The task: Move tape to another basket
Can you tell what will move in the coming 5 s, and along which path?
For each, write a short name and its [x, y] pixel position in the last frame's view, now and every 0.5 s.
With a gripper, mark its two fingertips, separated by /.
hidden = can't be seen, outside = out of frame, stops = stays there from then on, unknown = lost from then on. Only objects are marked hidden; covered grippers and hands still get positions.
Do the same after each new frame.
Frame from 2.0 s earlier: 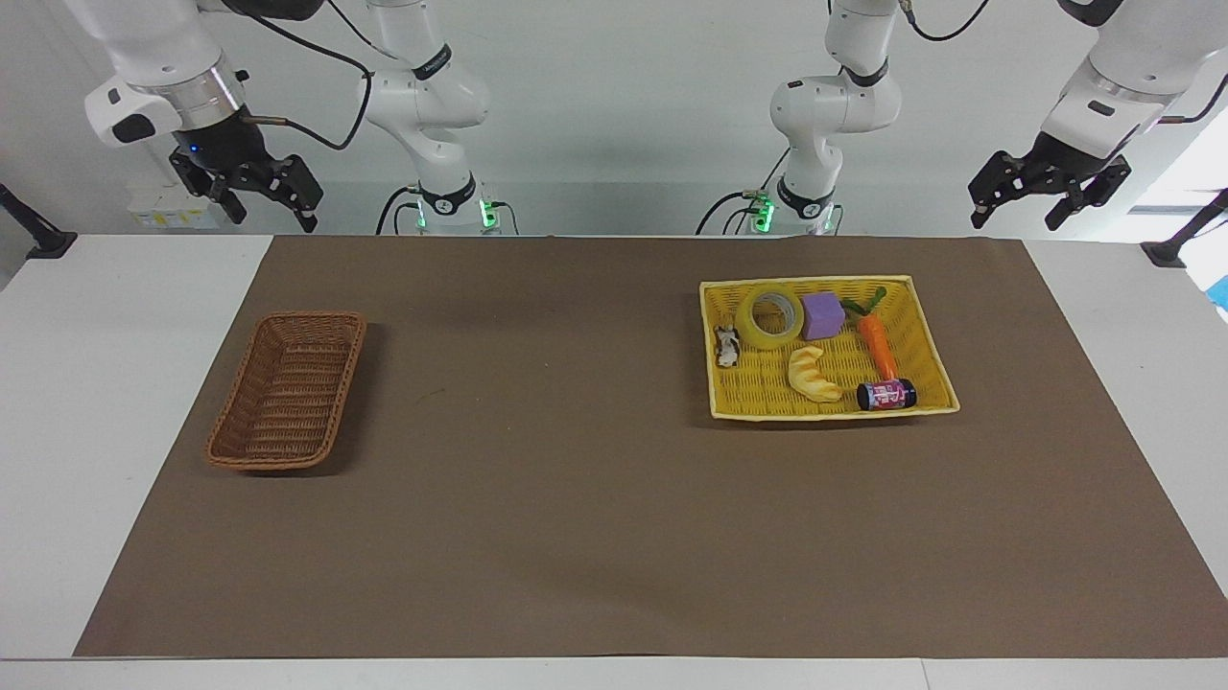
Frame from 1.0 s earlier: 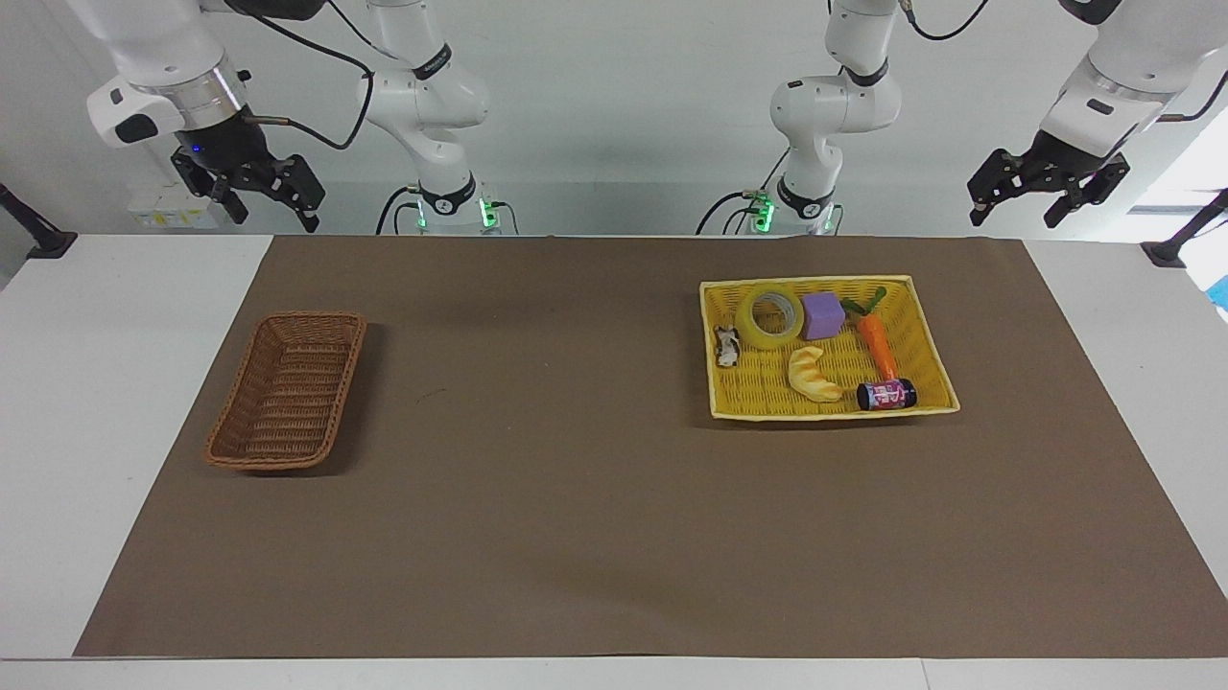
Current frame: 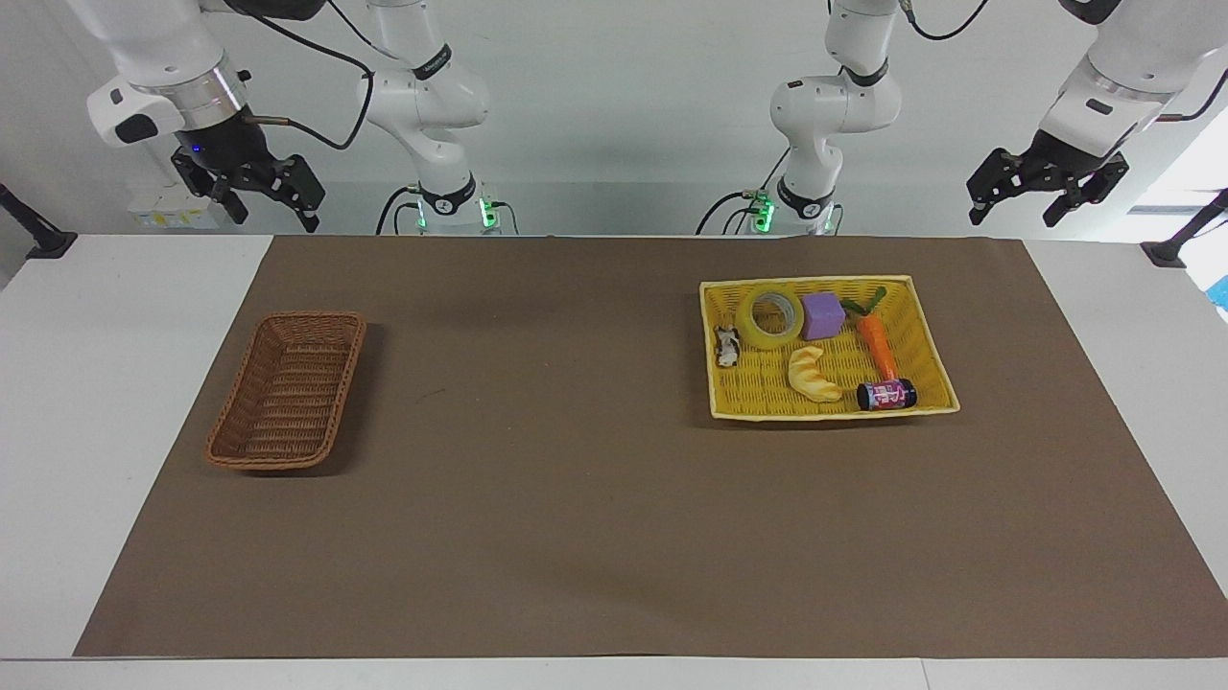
robot's left gripper: [978, 220]/[1047, 220] [978, 220]/[1047, 220] [977, 220]/[1046, 221] [937, 258]/[1004, 262] [876, 307]/[937, 312] [845, 316]/[903, 321] [794, 339]/[847, 344] [782, 341]/[822, 345] [774, 335]/[810, 340] [776, 321]/[811, 328] [778, 320]/[808, 327]

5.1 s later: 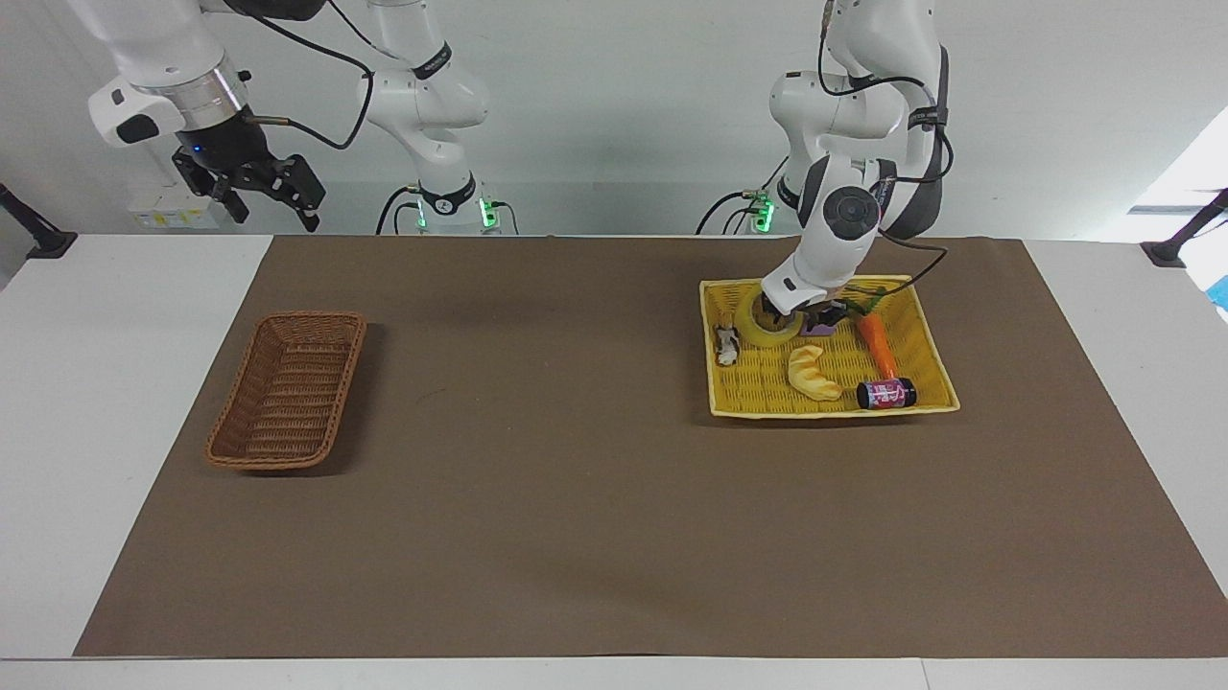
yellow tape roll: [769, 316] [767, 314] [771, 314] [788, 312] [784, 307] [711, 310] [643, 297] [601, 277] [575, 258] [562, 250] [556, 247]
robot's left gripper: [776, 322]/[807, 328] [785, 323]/[797, 326] [789, 327]/[801, 329] [817, 317]/[830, 320] [825, 313]/[839, 315] [739, 317]/[752, 317] [666, 303]/[680, 304] [626, 282]/[639, 283] [594, 255]/[607, 256] [584, 250]/[597, 250] [576, 240]/[610, 242]
robot's right gripper: [245, 218]/[311, 226] [245, 218]/[311, 226] [245, 218]/[312, 226] [298, 216]/[359, 215] [393, 210]/[452, 198] [485, 224]/[537, 212] [534, 241]/[583, 224] [540, 248]/[586, 229] [533, 254]/[578, 233] [546, 254]/[568, 243] [556, 251]/[556, 251]

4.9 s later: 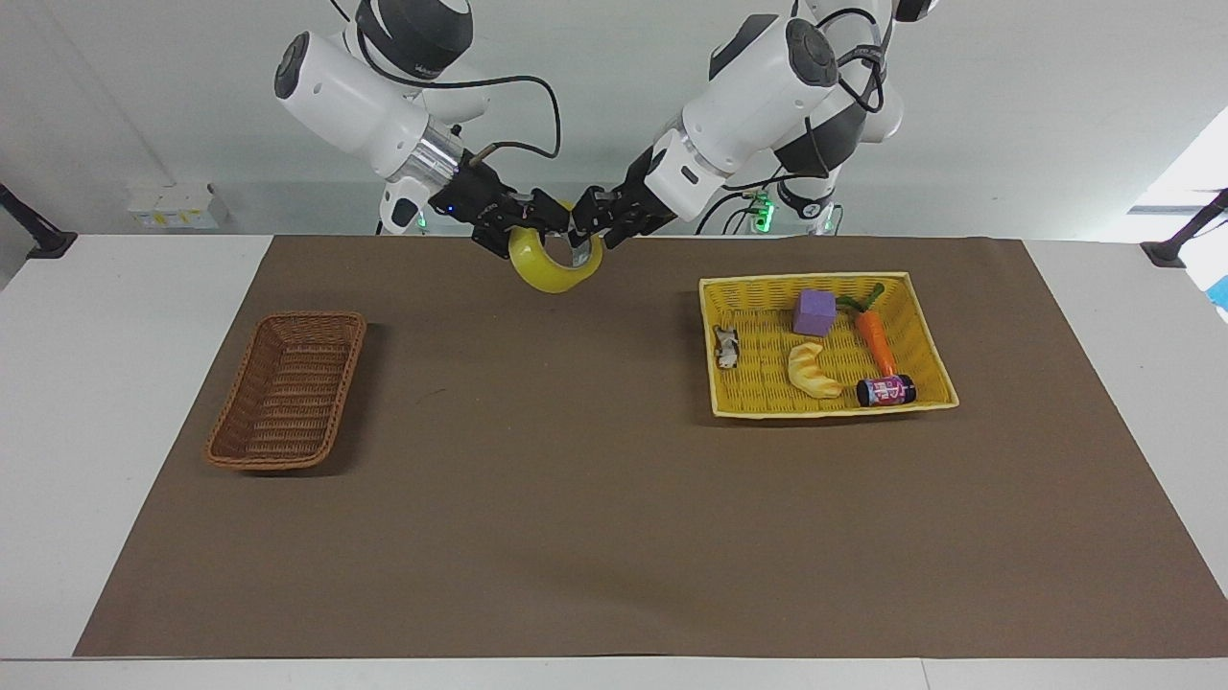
yellow tape roll: [556, 247] [555, 247] [541, 247] [431, 259] [281, 295] [275, 339] [285, 379] [289, 387] [288, 392] [285, 400] [284, 402]
robot's left gripper: [576, 244]/[603, 245] [609, 248]/[658, 252] [701, 289]/[755, 295] [794, 308]/[848, 310] [855, 310]/[912, 305] [857, 305]/[914, 302] [856, 301]/[914, 299] [863, 299]/[921, 295] [904, 296]/[961, 290] [952, 275]/[1013, 273] [952, 257]/[1016, 256]
robot's right gripper: [556, 251]/[556, 251] [555, 252]/[555, 252] [512, 249]/[512, 249] [355, 260]/[355, 260] [276, 319]/[276, 319] [287, 363]/[287, 363] [292, 390]/[292, 390] [293, 392]/[298, 390] [253, 401]/[283, 386] [205, 400]/[254, 387] [209, 369]/[272, 372]

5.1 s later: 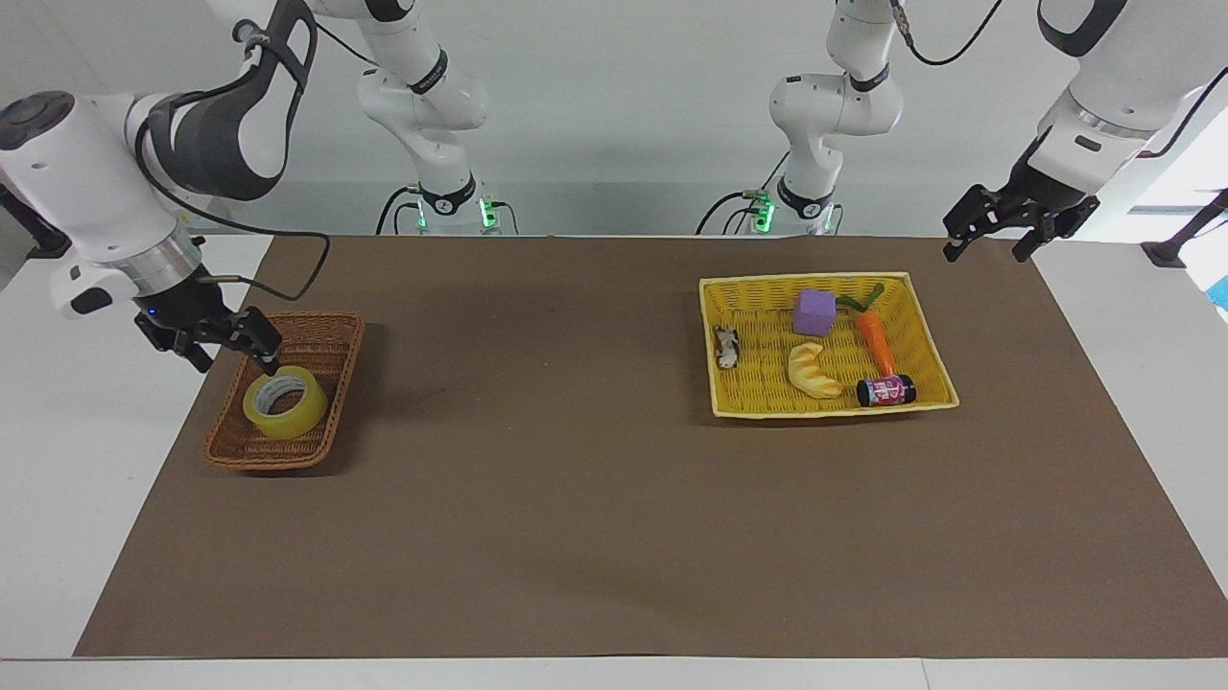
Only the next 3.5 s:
robot's left gripper: [952, 254]/[1016, 253] [947, 250]/[1011, 250] [945, 248]/[1009, 247] [946, 245]/[1009, 245] [947, 236]/[1011, 236] [946, 230]/[1009, 229] [953, 225]/[1018, 222] [955, 225]/[1020, 222]
robot's right gripper: [216, 348]/[279, 353] [263, 278]/[328, 288] [261, 232]/[328, 246] [261, 215]/[328, 227] [276, 212]/[342, 223] [280, 209]/[345, 220] [282, 210]/[348, 220] [291, 212]/[358, 217]

